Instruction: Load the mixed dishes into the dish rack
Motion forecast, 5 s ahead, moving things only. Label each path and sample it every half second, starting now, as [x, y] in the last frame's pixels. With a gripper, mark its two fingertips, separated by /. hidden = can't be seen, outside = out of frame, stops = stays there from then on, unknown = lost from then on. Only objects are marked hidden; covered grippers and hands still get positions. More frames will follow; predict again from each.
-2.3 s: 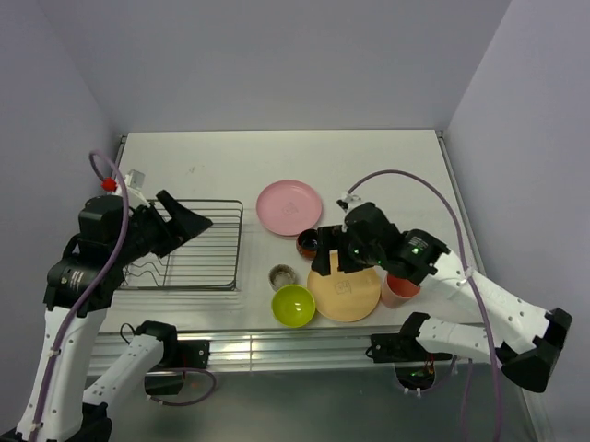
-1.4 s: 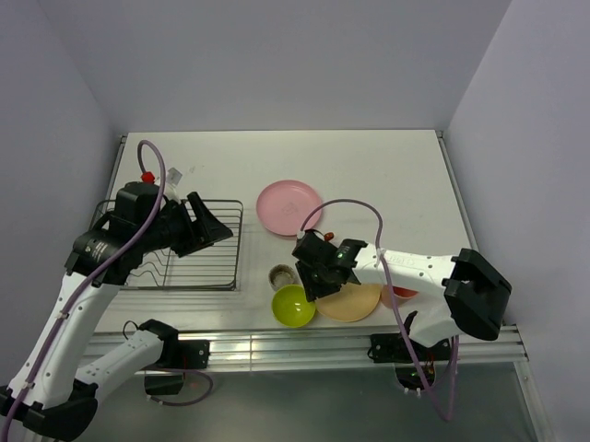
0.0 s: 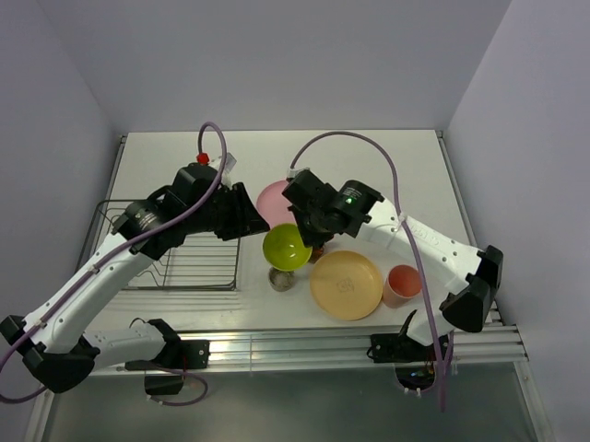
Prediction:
green bowl: [287, 247] [297, 232] [306, 219] [312, 210] [318, 209] [327, 204] [336, 194] [332, 194] [325, 213] [306, 218] [296, 232]
robot's left gripper: [258, 229]/[268, 226] [278, 225]/[296, 209] [286, 238]/[292, 207] [295, 220]/[299, 190] [306, 199]/[308, 169] [322, 184]/[324, 163] [331, 176]/[333, 159] [326, 181]/[329, 149] [270, 182]/[276, 149] [260, 199]/[282, 196] [252, 214]/[277, 219]
robot's right gripper: [309, 239]/[309, 239] [321, 216]/[321, 216] [333, 204]/[333, 204] [334, 200]/[334, 200] [337, 202]/[337, 202] [350, 194]/[350, 194] [356, 189]/[356, 189] [351, 190]/[352, 190] [349, 201]/[349, 201] [326, 209]/[326, 209] [312, 226]/[312, 226]

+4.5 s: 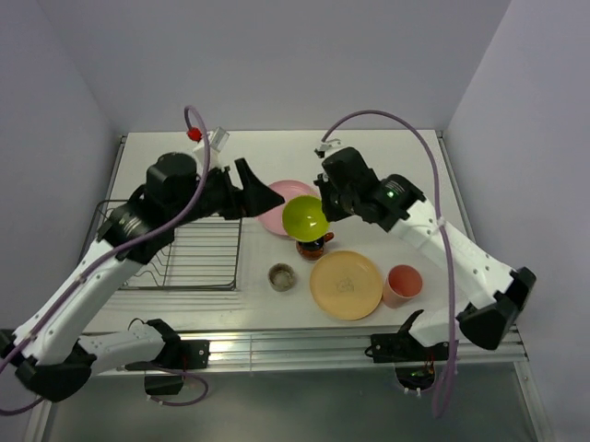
green bowl: [306, 218] [296, 232] [293, 221] [291, 209] [290, 204] [288, 203] [271, 207] [210, 224] [183, 234] [185, 239] [188, 241]
robot's left gripper: [260, 199]/[282, 196] [252, 214]/[277, 220] [264, 222]/[285, 219] [272, 220]/[290, 212] [273, 216]/[288, 206] [272, 214]/[285, 205] [253, 218]/[269, 208] [194, 230]/[220, 219] [166, 235]/[191, 230] [175, 236]/[197, 237] [173, 235]/[201, 239]
robot's right gripper: [325, 209]/[326, 209] [312, 226]/[312, 226] [308, 213]/[308, 213] [304, 202]/[304, 202] [303, 199]/[303, 199] [301, 198]/[303, 198] [293, 193]/[312, 192] [316, 182]/[338, 183] [321, 200]/[343, 201] [324, 207]/[346, 208] [329, 212]/[351, 212]

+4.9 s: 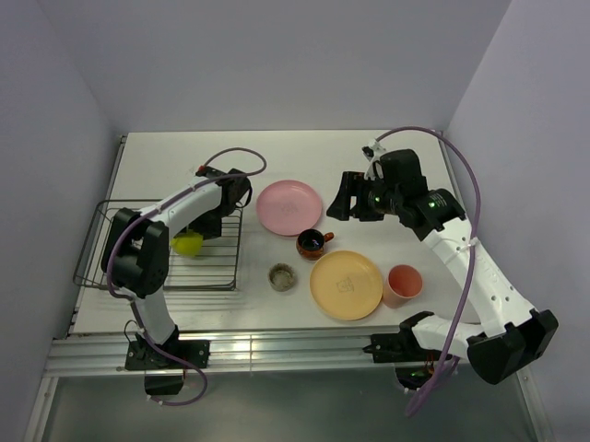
red-brown mug: [312, 244] [312, 244] [312, 244] [312, 244] [308, 245] [297, 226] [286, 206] [278, 198] [275, 194] stops
robot's left gripper: [176, 236]/[198, 239] [178, 236]/[210, 236] [181, 233]/[214, 230] [210, 215]/[240, 199] [220, 217]/[248, 200] [248, 220]/[269, 198] [272, 224]/[275, 189] [278, 219]/[275, 181] [281, 210]/[276, 172] [281, 205]/[275, 168] [280, 202]/[274, 169]
robot's right gripper: [328, 212]/[350, 212] [329, 215]/[352, 216] [323, 224]/[344, 225] [320, 234]/[335, 234] [320, 246]/[320, 246] [312, 231]/[312, 231] [293, 203]/[293, 203] [287, 195]/[287, 195] [284, 192]/[284, 192] [280, 189]/[280, 189] [278, 188]/[278, 188]

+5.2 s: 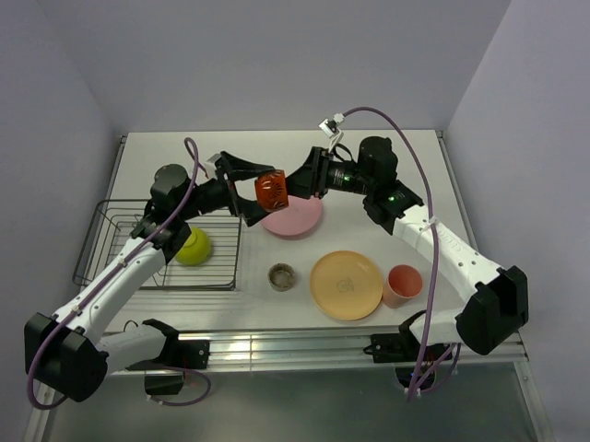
red-brown mug: [272, 191] [218, 204] [199, 237] [204, 239] [214, 241] [217, 243] stops
salmon pink tumbler: [402, 285] [402, 285] [402, 285] [402, 285] [402, 285] [402, 285] [402, 285] [402, 285] [402, 285] [404, 261] [348, 206]
robot's left gripper: [280, 202]/[273, 170] [215, 215]/[217, 185] [185, 244]/[210, 225] [190, 242]/[219, 233] [203, 240]/[230, 233] [204, 246]/[231, 239] [204, 245]/[233, 238] [204, 244]/[234, 237] [200, 223]/[230, 211] [217, 212]/[243, 197] [251, 217]/[262, 190]
robot's right gripper: [274, 186]/[281, 185] [307, 188]/[332, 191] [323, 207]/[351, 209] [339, 209]/[368, 212] [358, 215]/[388, 220] [369, 225]/[401, 234] [375, 247]/[406, 257] [368, 262]/[399, 273] [374, 272]/[392, 278] [395, 253]/[395, 253] [352, 196]/[352, 196]

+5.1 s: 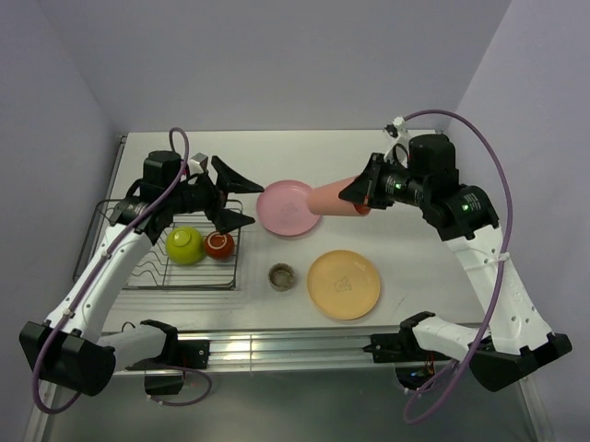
salmon pink tumbler: [339, 197] [301, 189] [280, 190] [267, 188] [226, 207] [179, 248] [172, 262] [178, 265] [182, 266] stops
robot's left gripper: [254, 219]/[262, 189] [266, 215]/[268, 180] [271, 206]/[269, 171] [269, 200]/[266, 174] [193, 197]/[205, 175] [156, 258]/[178, 241] [155, 262]/[177, 248] [161, 269]/[183, 255] [166, 269]/[189, 256] [170, 273]/[200, 255] [163, 250]/[192, 228]
robot's right gripper: [341, 194]/[341, 194] [312, 186]/[312, 186] [295, 187]/[295, 187] [293, 184]/[293, 184] [321, 179]/[343, 188] [321, 205]/[348, 209] [294, 241]/[322, 237] [278, 263]/[304, 256] [274, 264]/[301, 256] [270, 279]/[296, 268] [272, 284]/[299, 272]

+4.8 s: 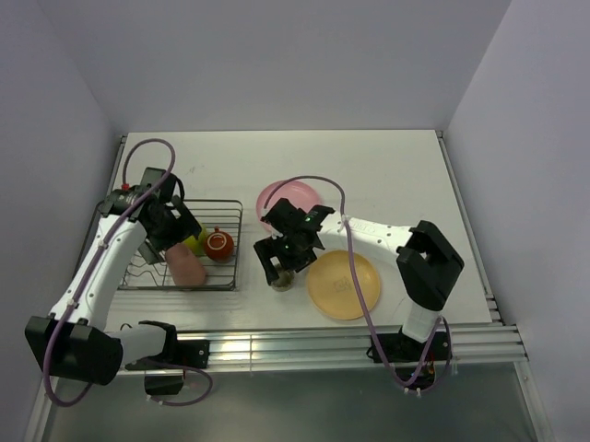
small speckled cup: [282, 277] [282, 279] [281, 282] [278, 273] [269, 243] [260, 216] [253, 204] [247, 202] [239, 208] [219, 234] [208, 253]
robot's left gripper: [164, 259]/[194, 238] [166, 241]/[195, 217] [170, 244]/[199, 220] [200, 237]/[224, 213] [236, 229]/[244, 196] [245, 224]/[241, 185] [248, 223]/[244, 183] [251, 216]/[245, 175] [249, 210]/[244, 182] [218, 222]/[229, 199] [194, 257]/[215, 242]
robot's right gripper: [270, 283]/[295, 271] [270, 283]/[297, 270] [275, 278]/[299, 266] [290, 277]/[290, 277] [279, 223]/[280, 223] [263, 216]/[264, 216] [255, 202]/[255, 201] [248, 198]/[249, 197] [245, 197]/[246, 196] [275, 197]/[300, 197] [320, 211]/[348, 213]

